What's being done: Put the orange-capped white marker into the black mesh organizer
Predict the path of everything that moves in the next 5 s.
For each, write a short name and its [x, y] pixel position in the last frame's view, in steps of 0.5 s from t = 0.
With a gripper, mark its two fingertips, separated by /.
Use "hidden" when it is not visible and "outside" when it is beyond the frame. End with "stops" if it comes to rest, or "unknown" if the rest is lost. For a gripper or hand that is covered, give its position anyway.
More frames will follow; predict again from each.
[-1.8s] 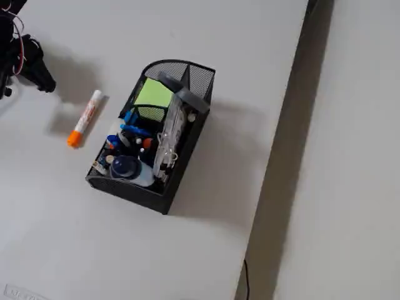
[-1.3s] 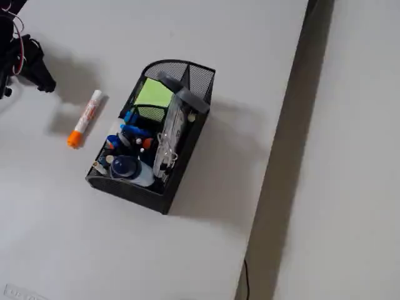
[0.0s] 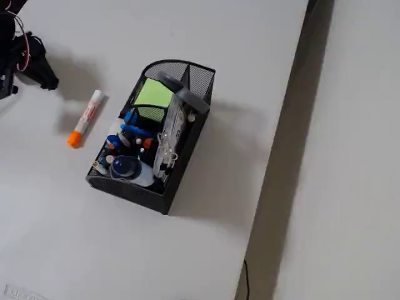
orange-capped white marker: [85, 119] [85, 119] [85, 119] [81, 110] [75, 97] [69, 85] [99, 93] [128, 102] [152, 111] [150, 121] [148, 130]
black robot gripper: [56, 88]/[51, 89] [69, 92]/[55, 93] [84, 111]/[66, 106] [85, 104]/[67, 102] [83, 91]/[65, 92] [81, 77]/[62, 82] [107, 79]/[85, 99] [133, 81]/[108, 116] [144, 82]/[119, 125] [93, 80]/[80, 100] [53, 79]/[48, 81]

